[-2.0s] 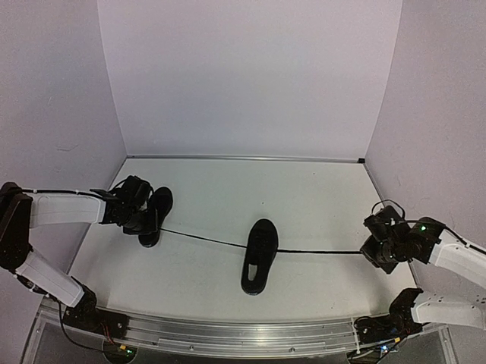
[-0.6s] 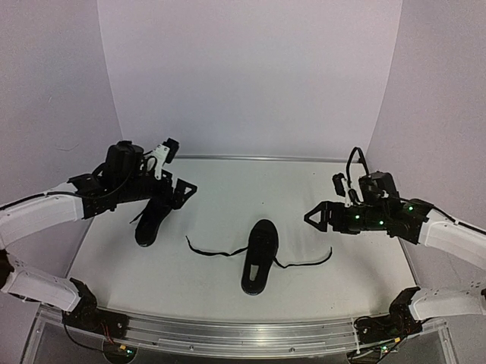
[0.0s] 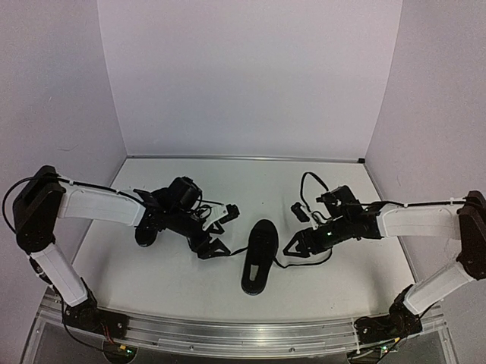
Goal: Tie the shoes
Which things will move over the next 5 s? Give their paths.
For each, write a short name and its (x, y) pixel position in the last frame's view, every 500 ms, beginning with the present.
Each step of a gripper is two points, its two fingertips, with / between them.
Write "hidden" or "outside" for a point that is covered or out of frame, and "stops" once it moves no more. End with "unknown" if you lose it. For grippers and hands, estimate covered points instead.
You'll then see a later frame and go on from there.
left gripper: (230, 253)/(224, 231) (237, 254)/(234, 238) (243, 254)/(241, 242) (245, 248)/(244, 246) (242, 248)/(242, 246) (236, 249)/(235, 248) (235, 250)/(234, 249) (232, 256)/(232, 255) (233, 257)/(232, 255) (237, 250)/(236, 249) (240, 244)/(239, 242)
right gripper: (283, 251)/(285, 254) (273, 256)/(276, 265) (274, 257)/(277, 263) (276, 257)/(277, 260) (283, 254)/(284, 257) (284, 262)/(285, 265) (281, 269)/(282, 271) (275, 263)/(276, 265) (270, 254)/(272, 256) (269, 245)/(270, 249) (268, 237)/(269, 241)

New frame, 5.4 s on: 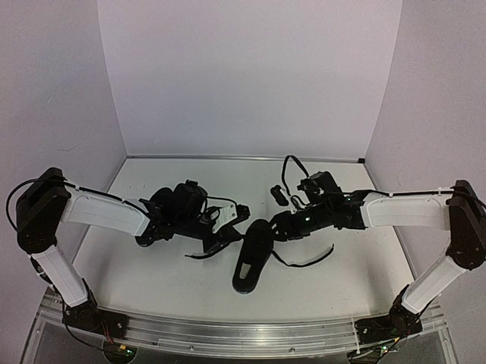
left gripper: (243, 238)/(242, 237) (246, 238)/(246, 237) (247, 239)/(247, 237) (247, 241)/(247, 236) (247, 240)/(246, 237) (247, 239)/(246, 237) (249, 243)/(248, 233) (253, 242)/(252, 236) (256, 241)/(255, 239) stops
right gripper: (267, 230)/(268, 234) (252, 231)/(255, 238) (247, 233)/(250, 238) (246, 233)/(248, 237) (246, 233)/(248, 236) (247, 233)/(248, 236) (247, 233)/(248, 236) (248, 233)/(250, 237) (254, 233)/(256, 237) (289, 236)/(291, 240) (310, 252)/(315, 259)

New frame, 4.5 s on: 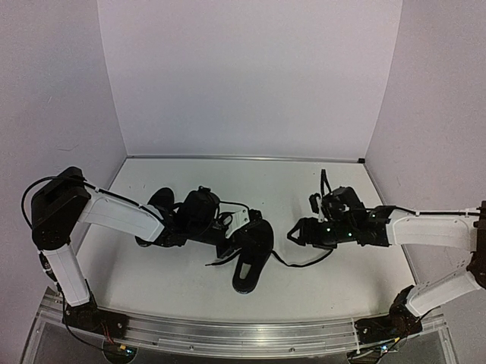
black shoelace: (263, 251) (263, 251) (262, 252) (257, 233) (237, 233) (232, 244) stops
left gripper: (256, 241)/(255, 239) (256, 241)/(255, 239) (257, 241)/(257, 239) (253, 247)/(252, 245) (251, 248)/(250, 246) (250, 249)/(249, 246) (250, 249)/(249, 246) (250, 249)/(249, 244) (232, 238)/(229, 222) (213, 247)/(208, 244) (208, 247)/(206, 246)
right gripper: (287, 235)/(289, 238) (310, 252)/(315, 259) (308, 255)/(311, 257) (273, 189)/(274, 192) (228, 194)/(229, 197) (241, 212)/(243, 215) (244, 234)/(246, 241) (245, 238)/(246, 241) stops

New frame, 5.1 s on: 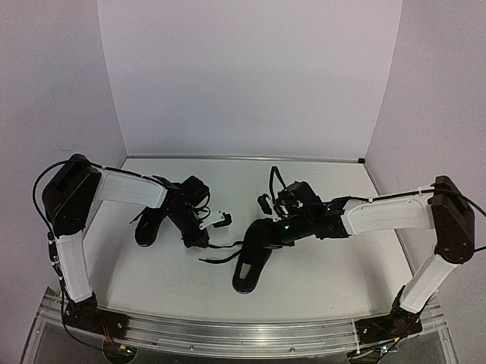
black shoelace: (231, 246) (232, 249) (232, 257) (244, 259) (253, 259) (252, 262) stops
left gripper: (207, 246)/(206, 246) (210, 246)/(209, 244) (215, 272)/(213, 270) (258, 284)/(257, 282) (295, 283)/(295, 281) (280, 272)/(277, 262) (237, 241)/(232, 226) (227, 243)/(217, 229) (237, 246)/(229, 230) (245, 249)/(239, 233) (244, 251)/(240, 236)
right gripper: (246, 239)/(247, 241) (247, 238)/(248, 240) (250, 234)/(251, 237) (250, 233)/(250, 235) (248, 232)/(248, 234) (244, 233)/(244, 235) (235, 237)/(236, 240) (229, 241)/(235, 247) (253, 260)/(258, 265) (271, 276)/(276, 280) (270, 279)/(273, 282)

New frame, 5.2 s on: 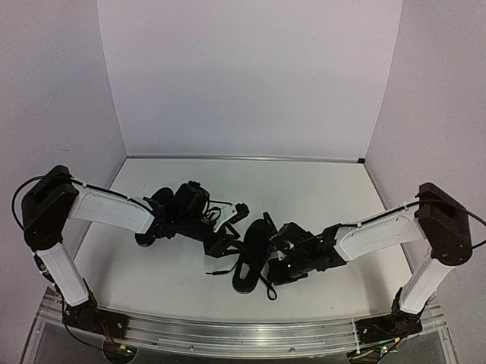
left gripper: (244, 251)/(240, 236) (239, 246)/(238, 244) (238, 246)/(237, 244) (236, 246)/(236, 244) (232, 239)/(230, 229) (231, 242)/(228, 229) (235, 248)/(234, 242) (236, 252)/(235, 249) stops
right gripper: (270, 281)/(272, 284) (281, 282)/(283, 284) (307, 263)/(309, 266) (312, 264)/(316, 271) (282, 238)/(286, 242) (256, 227)/(260, 232) (253, 234)/(257, 238) (252, 239)/(257, 243) (252, 242)/(257, 245) stops

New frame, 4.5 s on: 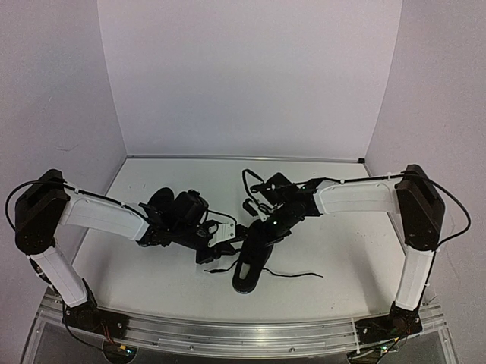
left gripper: (236, 253)/(235, 250) (236, 253)/(235, 250) (235, 253)/(235, 250) (235, 253)/(235, 250) (235, 252)/(234, 250) (234, 252)/(233, 250) (234, 252)/(233, 249) (234, 252)/(233, 249) (235, 248)/(232, 242) (239, 257)/(238, 248) (248, 260)/(246, 251)
right gripper: (253, 244)/(257, 246) (251, 243)/(255, 245) (251, 239)/(256, 243) (251, 243)/(256, 246) (254, 244)/(258, 246) (259, 245)/(261, 246) stops

